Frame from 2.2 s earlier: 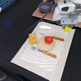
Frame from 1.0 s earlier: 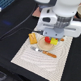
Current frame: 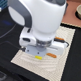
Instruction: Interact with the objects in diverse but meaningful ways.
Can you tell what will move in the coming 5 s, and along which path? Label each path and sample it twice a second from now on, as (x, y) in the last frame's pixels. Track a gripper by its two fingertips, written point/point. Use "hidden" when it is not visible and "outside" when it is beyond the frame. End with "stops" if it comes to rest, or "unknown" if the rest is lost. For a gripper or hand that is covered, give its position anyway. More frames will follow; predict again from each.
yellow butter box: (40, 54) (36, 59) hidden hidden hidden (32, 62) stops
gripper: (37, 51)/(43, 52) (33, 57)/(39, 57) (30, 61)/(35, 59) (29, 65)/(36, 59) (31, 65)/(40, 56) (41, 56)/(49, 46) (49, 47)/(55, 37) (54, 39)/(58, 30) (50, 36)/(53, 27) (47, 37)/(51, 29) (48, 39)/(52, 30)

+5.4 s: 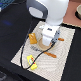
red tomato: hidden hidden hidden hidden hidden (56, 29) (56, 31) stops
gripper: (48, 41)/(51, 32) (48, 43)/(51, 34) (49, 41)/(51, 36) (51, 38)/(53, 33) (56, 31)/(58, 26) (56, 32)/(57, 27) (57, 33)/(58, 27) (61, 28)/(62, 20) (57, 25)/(59, 17) (50, 26)/(52, 19) (42, 28)/(47, 21)

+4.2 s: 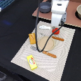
orange bread loaf: (33, 39) (33, 39) (33, 39) (33, 39) (33, 39) (33, 39) (33, 39) (33, 39) (33, 39) (33, 39) (31, 38)
gripper: (54, 26)/(56, 18) (47, 27)/(49, 19) (39, 28)/(47, 23) (34, 29)/(46, 28) (33, 32)/(44, 31) (32, 33)/(42, 33) (30, 34)/(41, 33) (27, 36)/(38, 35) (27, 37)/(36, 36) (29, 37)/(35, 36) (28, 36)/(34, 35)

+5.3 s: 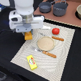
orange bread loaf: (28, 34) (21, 36) (13, 42) (15, 45) (18, 48) (20, 50) (20, 52) stops
gripper: (24, 32)/(31, 32) (17, 33)/(24, 33) (8, 40)/(16, 39) (6, 44)/(13, 40) (11, 46)/(18, 42) (14, 50)/(21, 46) (15, 51)/(21, 47) (13, 53)/(23, 46) (11, 52)/(23, 45) (15, 51)/(28, 45) (20, 54)/(34, 49)

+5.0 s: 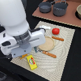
yellow butter box: (32, 62) (32, 62) (32, 62) (31, 63) (33, 60) (38, 52) (40, 41) (37, 34) (34, 35) (32, 35) (30, 36)
gripper: (20, 54)/(34, 49) (25, 58)/(39, 53) (27, 61)/(40, 57) (26, 62)/(34, 60) (28, 61)/(33, 60) (35, 51)/(41, 48) (37, 38)/(42, 36) (33, 32)/(37, 30) (29, 30)/(33, 29) (27, 33)/(31, 31) (27, 34)/(31, 33)

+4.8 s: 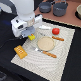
yellow butter box: (30, 35) (30, 36) (29, 37) stops
white toy fish: (45, 27) (45, 27) (45, 27) (45, 27) (45, 27) (45, 27) (45, 27) (45, 27) (45, 27) (45, 26) (45, 22)
gripper: (27, 34)/(31, 32) (25, 35)/(32, 32) (29, 30)/(38, 25) (38, 23)/(44, 17) (43, 24)/(45, 16) (44, 29)/(47, 22) (45, 31)/(46, 24) (46, 29)/(46, 22) (46, 28)/(46, 24) (46, 26)/(46, 25) (48, 20)/(48, 19)

